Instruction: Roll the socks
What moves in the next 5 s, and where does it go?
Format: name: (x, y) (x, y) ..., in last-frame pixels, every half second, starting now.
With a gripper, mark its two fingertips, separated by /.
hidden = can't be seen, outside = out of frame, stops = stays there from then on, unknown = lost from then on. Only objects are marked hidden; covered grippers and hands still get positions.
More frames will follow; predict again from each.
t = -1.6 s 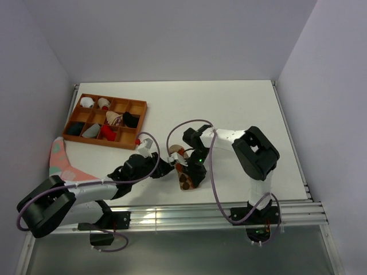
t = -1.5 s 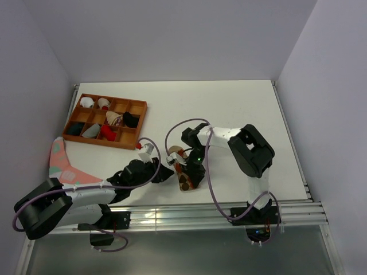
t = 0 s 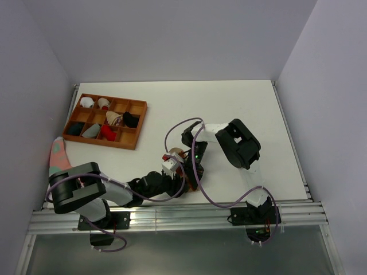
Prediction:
robot's left gripper: (185, 183)/(190, 187) (191, 185)/(191, 185) (192, 185)/(193, 185) (191, 184)/(191, 184) (195, 181)/(195, 181) (192, 181)/(193, 181) (192, 181)/(192, 181) (189, 180)/(190, 179) (184, 173)/(186, 172) (175, 175)/(177, 175) (184, 180)/(188, 183)
robot's right gripper: (194, 189)/(194, 188) (195, 189)/(195, 187) (196, 177)/(196, 174) (206, 169)/(207, 163) (205, 185)/(204, 175) (200, 187)/(199, 178) (198, 187)/(197, 180) (196, 185)/(195, 181) (196, 185)/(195, 182) (198, 187)/(198, 185) (197, 187)/(197, 186)

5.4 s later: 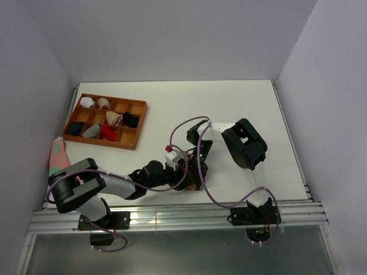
robot's left gripper: (189, 177)/(193, 181) (190, 180)/(194, 184) (195, 183)/(195, 183) (197, 182)/(197, 182) (196, 181)/(196, 181) (196, 179)/(196, 179) (195, 180)/(195, 180) (195, 179)/(195, 179) (188, 172)/(189, 172) (177, 170)/(178, 170) (182, 162)/(183, 162)
robot's right gripper: (197, 187)/(197, 186) (197, 187)/(197, 186) (199, 187)/(199, 185) (200, 178)/(201, 174) (210, 172)/(211, 165) (207, 187)/(205, 177) (202, 188)/(200, 178) (200, 184)/(199, 180) (197, 183)/(196, 179) (197, 183)/(196, 179) (196, 187)/(195, 184)

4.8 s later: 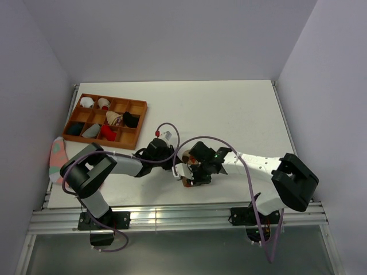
brown argyle sock: (192, 170) (192, 176) stops
robot's left gripper: (183, 164)/(183, 164) (181, 161)/(182, 161) (173, 166)/(174, 166) (181, 180)/(181, 181) (187, 177)/(187, 177) (187, 179)/(187, 179) (181, 177)/(184, 179) (183, 183)/(188, 187) (186, 179)/(192, 184) (189, 182)/(192, 185) (193, 181)/(193, 181)

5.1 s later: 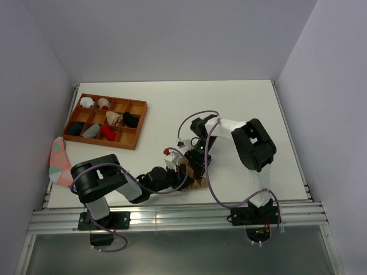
robot's left gripper: (193, 181)/(193, 181) (193, 182)/(193, 182) (195, 184)/(195, 184) (195, 185)/(195, 185) (195, 185)/(195, 185) (196, 182)/(196, 182) (185, 177)/(185, 177) (178, 175)/(179, 175) (169, 175)/(173, 173) (180, 169)/(180, 169) (187, 167)/(187, 167)
robot's right gripper: (197, 178)/(200, 175) (205, 164)/(207, 158) (209, 182)/(209, 172) (207, 192)/(204, 179) (203, 191)/(200, 183) (201, 189)/(200, 184) (193, 185)/(192, 180) (193, 185)/(192, 180) (193, 185)/(192, 181) (195, 186)/(194, 182) (195, 187)/(194, 183)

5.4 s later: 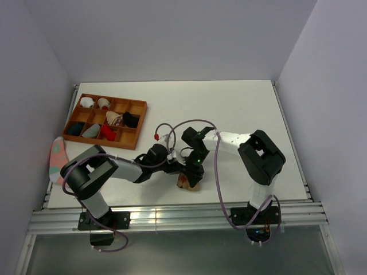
robot's left gripper: (183, 166)/(186, 166) (179, 165)/(183, 164) (174, 167)/(178, 165) (168, 173)/(171, 173) (175, 174)/(181, 176) (174, 175)/(181, 178) (177, 175)/(184, 178) (183, 177)/(183, 177) (186, 177)/(186, 177) (187, 180)/(187, 180) (189, 178)/(189, 178)
robot's right gripper: (191, 186)/(191, 183) (186, 186)/(185, 183) (188, 184)/(188, 182) (188, 184)/(189, 182) (188, 183)/(189, 181) (189, 183)/(190, 181) (189, 183)/(190, 181) (190, 183)/(192, 180) (193, 175)/(195, 171) (199, 168)/(200, 162) (205, 183)/(204, 172)

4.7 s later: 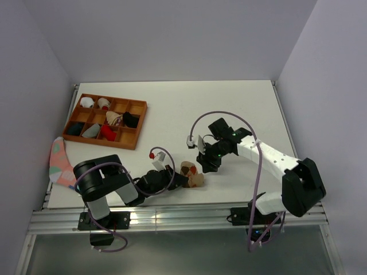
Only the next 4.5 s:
robot's left gripper: (188, 179)/(188, 179) (189, 178)/(189, 178) (189, 177)/(189, 177) (189, 177)/(189, 177) (188, 177)/(188, 177) (184, 176)/(185, 175) (175, 174)/(179, 173) (177, 173)/(183, 174) (180, 170)/(187, 173) (185, 171)/(191, 174)
robot's right gripper: (203, 172)/(204, 163) (204, 187)/(202, 175) (200, 188)/(197, 176) (197, 185)/(195, 175) (195, 181)/(195, 176) (193, 179)/(193, 174) (194, 178)/(195, 175) (194, 177)/(195, 175) (195, 177)/(196, 175) (197, 179)/(198, 177)

